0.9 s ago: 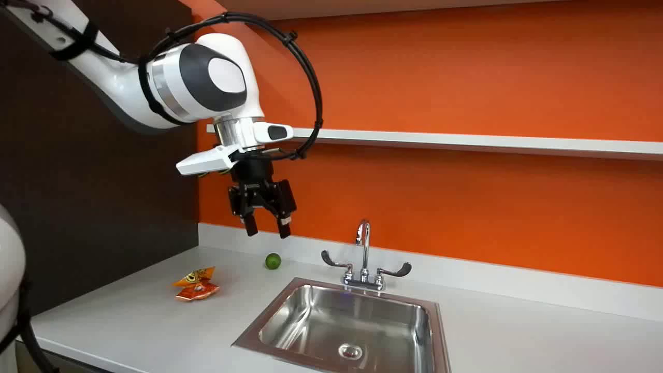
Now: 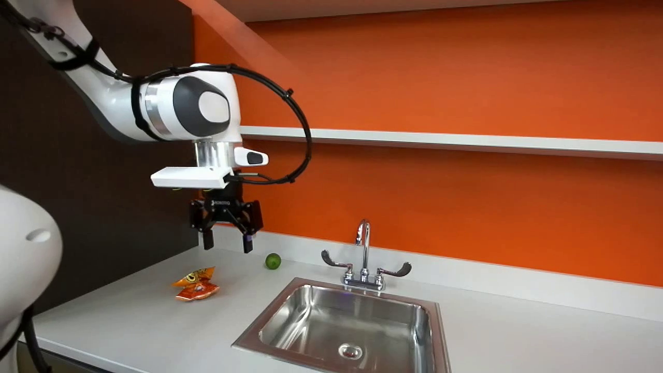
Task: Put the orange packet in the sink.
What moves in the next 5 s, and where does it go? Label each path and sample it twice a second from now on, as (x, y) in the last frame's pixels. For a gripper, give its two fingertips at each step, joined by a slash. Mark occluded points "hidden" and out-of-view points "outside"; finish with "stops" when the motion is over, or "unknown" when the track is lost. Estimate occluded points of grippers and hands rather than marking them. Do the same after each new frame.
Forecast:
gripper: (249, 251)/(212, 249) (231, 262)/(192, 262) (226, 269)/(191, 270) (227, 277)/(195, 277) (219, 274)/(188, 275) (213, 278)/(181, 279) (211, 278)/(180, 279) (212, 279)/(180, 280) (209, 282)/(187, 283) (204, 284)/(200, 284) (210, 280)/(208, 280)

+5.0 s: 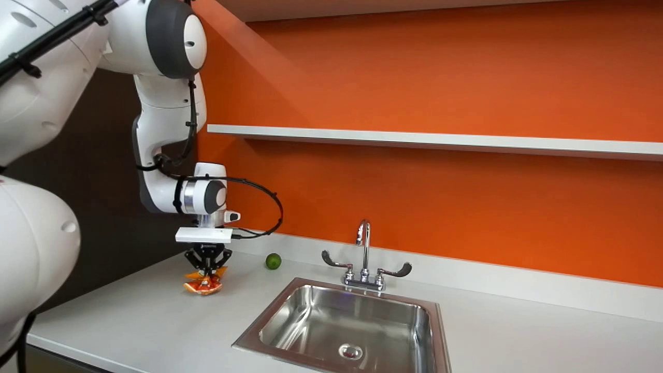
orange snack packet: (205, 281) (223, 260) (262, 259) (294, 272) (325, 286) (327, 315) (328, 344) stops
gripper: (210, 280)/(208, 280) (229, 259)/(227, 259) (265, 259)/(263, 259) (310, 268)/(307, 267) (330, 286)/(327, 286) (330, 316)/(328, 316) (329, 349)/(326, 349) (337, 354)/(324, 351) (348, 324)/(319, 317) (329, 313)/(298, 307) (297, 304)/(264, 299)

